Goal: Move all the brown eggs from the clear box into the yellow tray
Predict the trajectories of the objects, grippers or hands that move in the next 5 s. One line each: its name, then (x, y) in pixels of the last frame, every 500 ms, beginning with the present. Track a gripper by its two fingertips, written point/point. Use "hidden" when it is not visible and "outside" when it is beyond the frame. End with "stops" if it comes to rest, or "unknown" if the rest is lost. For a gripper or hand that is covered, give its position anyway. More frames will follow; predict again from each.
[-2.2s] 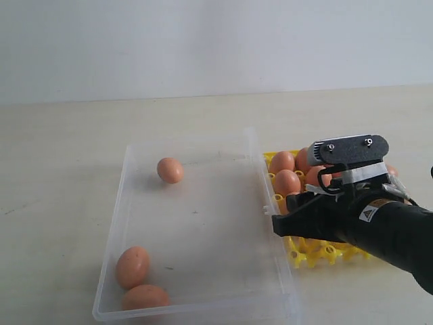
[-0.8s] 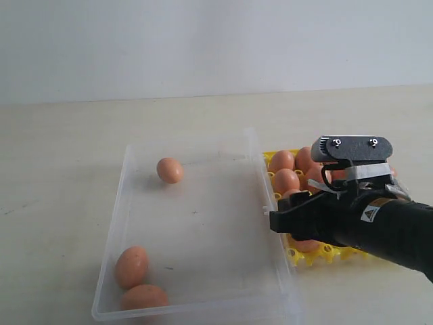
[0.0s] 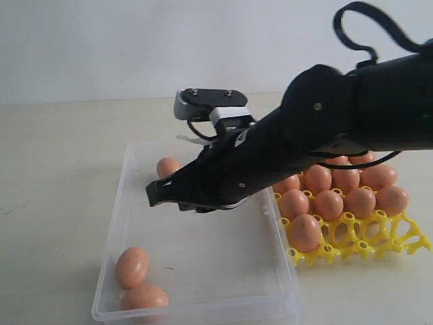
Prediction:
brown egg: (132, 267) (132, 267) (132, 267) (136, 266) (142, 263) (147, 262) (176, 220) (214, 179) hidden hidden hidden
brown egg: (145, 301) (145, 301) (145, 301) (142, 299) (139, 297) (139, 298) (139, 296) (138, 288) (137, 282) (136, 279) (134, 267)
robot's right gripper: (182, 202)/(188, 200) (134, 219)/(168, 214) (119, 240)/(154, 238) (115, 252)/(153, 250) (114, 258)/(155, 258) (118, 263)/(150, 261) (137, 197)/(168, 190) (251, 159)/(284, 154) (319, 193)/(354, 191) (320, 208)/(354, 207) (318, 206)/(352, 204)

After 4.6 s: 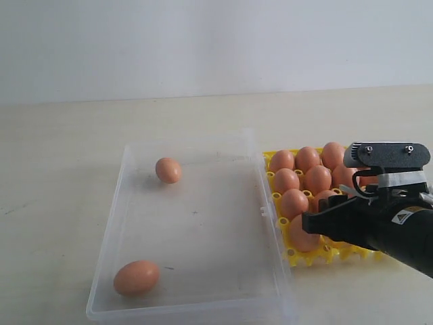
brown egg: (136, 278) (134, 265) (131, 254) (129, 254) (129, 254) (129, 254) (129, 254) (129, 254) (131, 251) (134, 246) (206, 204)
robot's right gripper: (320, 208)/(354, 207) (318, 206)/(352, 204) (315, 206)/(354, 204) (239, 157)/(241, 157) (166, 195)/(195, 193) (132, 212)/(161, 211) (126, 229)/(164, 226) (114, 243)/(153, 241) (109, 245)/(148, 244) (114, 245)/(146, 243) (179, 203)/(210, 200)

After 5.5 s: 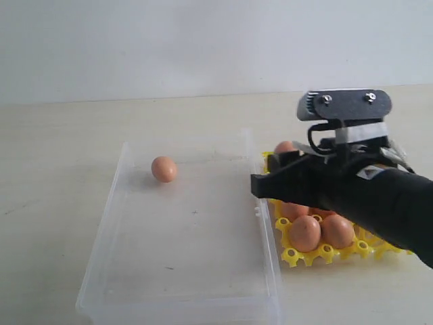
brown egg: (286, 156) (350, 191) hidden hidden (372, 227) hidden hidden hidden (368, 229) stops
robot's right gripper: (265, 161)/(300, 158) (339, 203)/(379, 199) (357, 215)/(394, 217) (357, 206)/(393, 207) (349, 207)/(384, 208) (346, 211)/(381, 212) (352, 220)/(387, 221) (349, 220)/(390, 221) (318, 136)/(343, 141) (184, 127)/(205, 126) (154, 146)/(175, 139)

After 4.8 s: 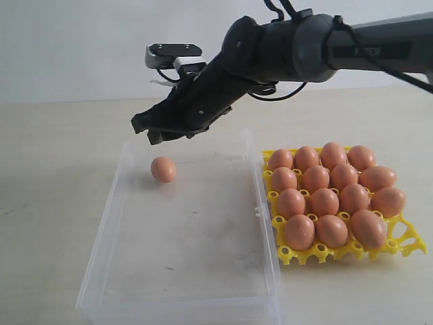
brown egg: (164, 169) (164, 169) (152, 173) (154, 172) (153, 171) (194, 163) (262, 152) (317, 143) hidden hidden hidden
robot's right gripper: (151, 139)/(173, 135) (147, 160)/(173, 152) (139, 175)/(166, 166) (139, 171)/(166, 164) (139, 176)/(163, 170) (137, 154)/(162, 147) (172, 146)/(199, 137) (326, 176)/(360, 174) (374, 196)/(409, 199) (380, 211)/(415, 215) (380, 212)/(415, 217)

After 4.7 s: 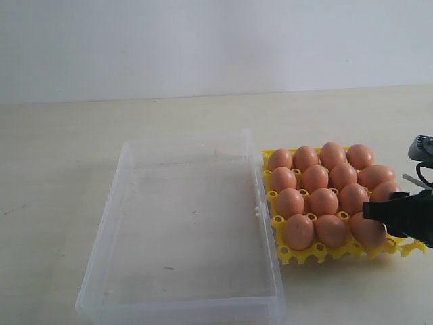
robot's right gripper: (380, 212)/(415, 217) (380, 212)/(415, 217) (380, 213)/(415, 219) (375, 211)/(419, 219) (378, 197)/(422, 206) (344, 173)/(344, 173) (354, 189)/(355, 189) (356, 186)/(383, 186) (416, 190)/(416, 190) (430, 201)/(430, 201) (424, 209)/(425, 209)

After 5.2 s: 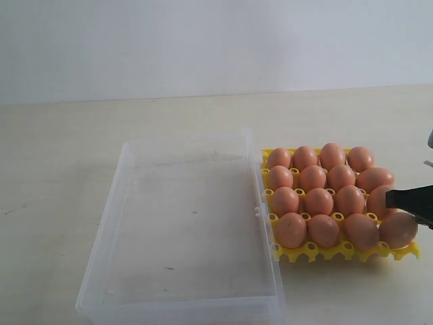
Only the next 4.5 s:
robot's right gripper: (421, 216)/(422, 216) (406, 218)/(406, 218) (406, 206)/(407, 206) (418, 137)/(419, 137) outside outside outside outside outside outside

